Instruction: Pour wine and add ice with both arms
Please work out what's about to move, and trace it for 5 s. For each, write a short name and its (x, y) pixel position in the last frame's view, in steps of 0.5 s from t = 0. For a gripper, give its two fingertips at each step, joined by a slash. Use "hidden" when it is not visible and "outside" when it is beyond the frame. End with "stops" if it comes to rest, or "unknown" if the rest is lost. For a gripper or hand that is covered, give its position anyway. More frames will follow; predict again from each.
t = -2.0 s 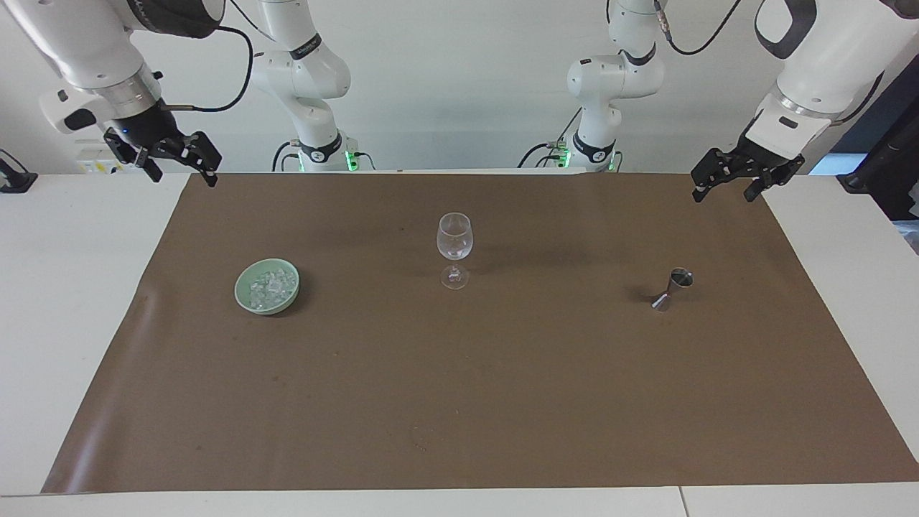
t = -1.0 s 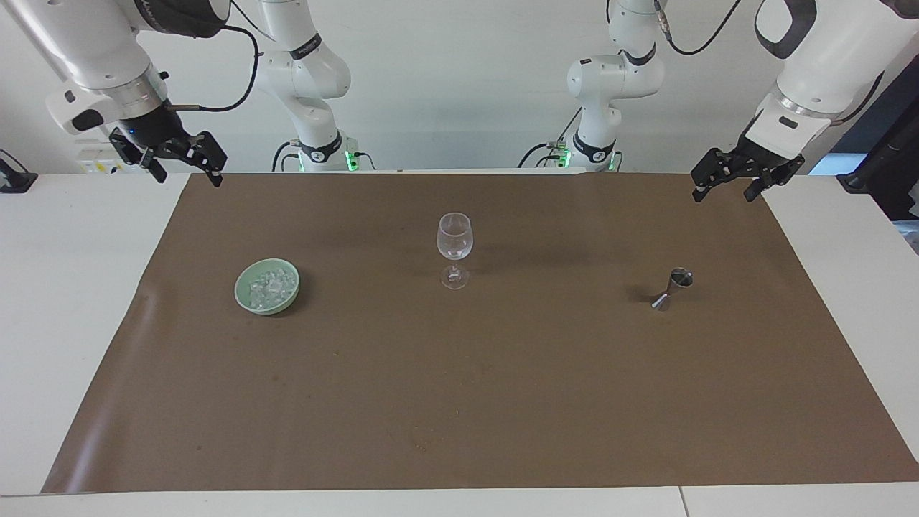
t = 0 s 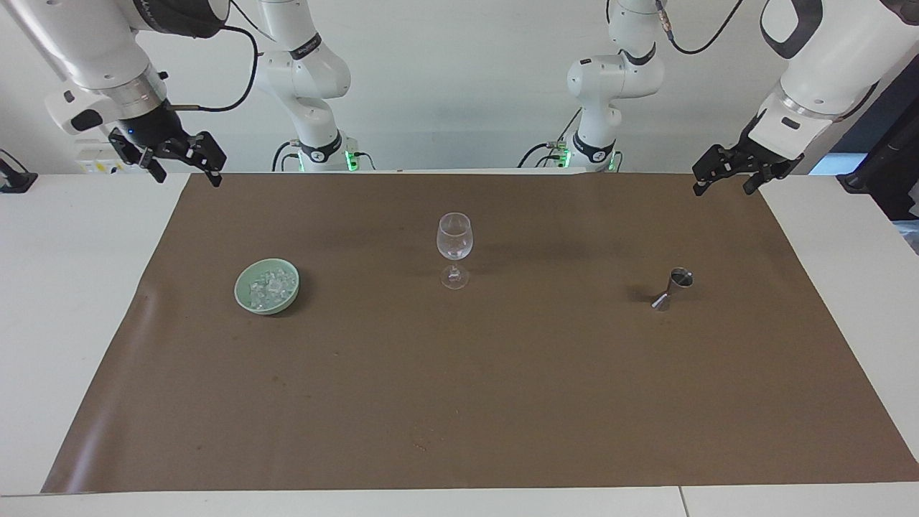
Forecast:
steel jigger: (672, 289) (672, 289) (672, 289) (672, 289) (672, 289) (672, 289) (672, 289) (672, 289) (672, 289) (673, 286) (660, 265)
robot's left gripper: (700, 191)/(747, 190) (692, 196)/(735, 192) (699, 255)/(712, 230) (732, 308)/(719, 273) (731, 335)/(709, 298) (703, 323)/(684, 290) (683, 316)/(664, 284) (679, 313)/(660, 282) (676, 311)/(660, 287) (672, 300)/(666, 292) (668, 277)/(664, 269)

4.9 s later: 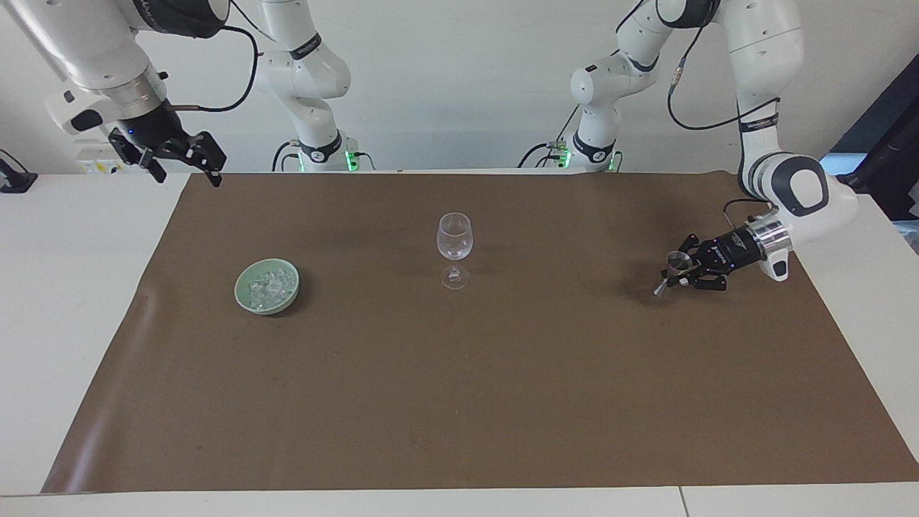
steel jigger: (669, 273) (623, 235) (559, 221) (508, 219) (493, 221) (493, 226) (492, 228) (491, 226) (491, 223) (489, 219) (488, 216)
robot's left gripper: (669, 285)/(664, 277) (624, 249)/(621, 240) (557, 231)/(556, 223) (503, 230)/(503, 221) (489, 232)/(489, 224) (494, 236)/(494, 229) (492, 238)/(493, 231) (490, 235)/(491, 228) (492, 232)/(494, 226) (491, 227)/(493, 222) (491, 224)/(492, 218)

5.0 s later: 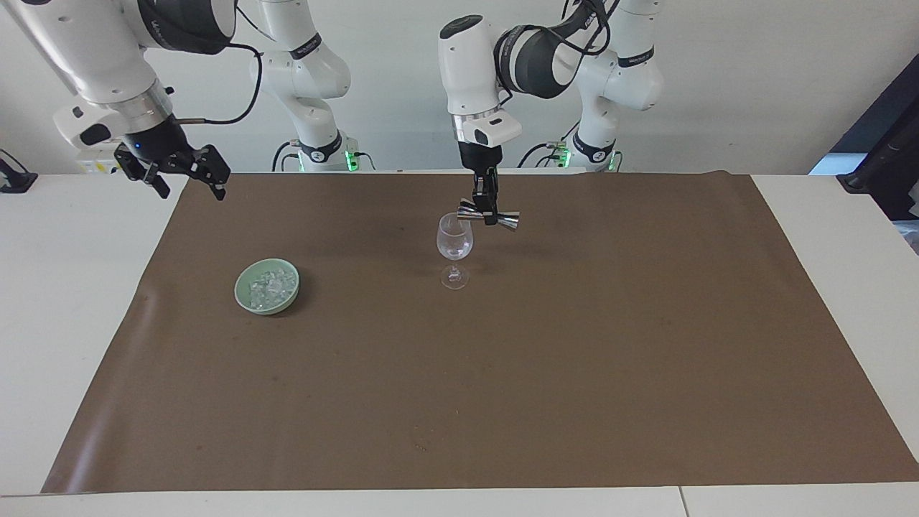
steel jigger: (488, 215) (509, 219) (560, 238) (629, 258) (660, 272) (677, 290) stops
robot's left gripper: (492, 224)/(493, 218) (505, 226)/(504, 219) (564, 252)/(562, 243) (635, 270)/(630, 262) (658, 283)/(654, 276) (678, 302)/(673, 294) (682, 306)/(676, 298) (681, 308)/(670, 292) (706, 308)/(686, 276) (760, 300)/(745, 268) (770, 277)/(764, 246)
robot's right gripper: (171, 199)/(222, 201) (209, 244)/(253, 245) (237, 277)/(273, 278) (254, 286)/(282, 287) (257, 288)/(281, 289) (262, 285)/(284, 286) stops

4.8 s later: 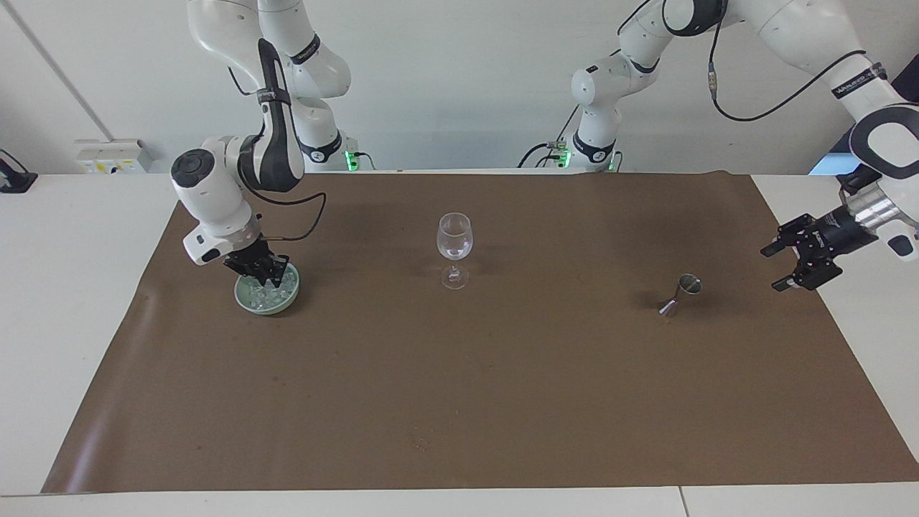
clear ice cube: (271, 286) (284, 275) (388, 238) (443, 216) (455, 211) (455, 217) (455, 237) (455, 250) stops
robot's left gripper: (778, 288)/(766, 257) (749, 258)/(758, 231) (711, 237)/(748, 226) (692, 222)/(736, 219) (691, 211)/(736, 211) (695, 207)/(742, 205) stops
robot's right gripper: (266, 284)/(277, 285) (276, 272)/(288, 274) (383, 238)/(396, 240) (455, 210)/(467, 211) (448, 208)/(460, 210) (451, 219)/(463, 220) (446, 217)/(468, 219) (373, 193)/(412, 199) (262, 178)/(308, 185) (221, 196)/(269, 197) (203, 175)/(257, 177)

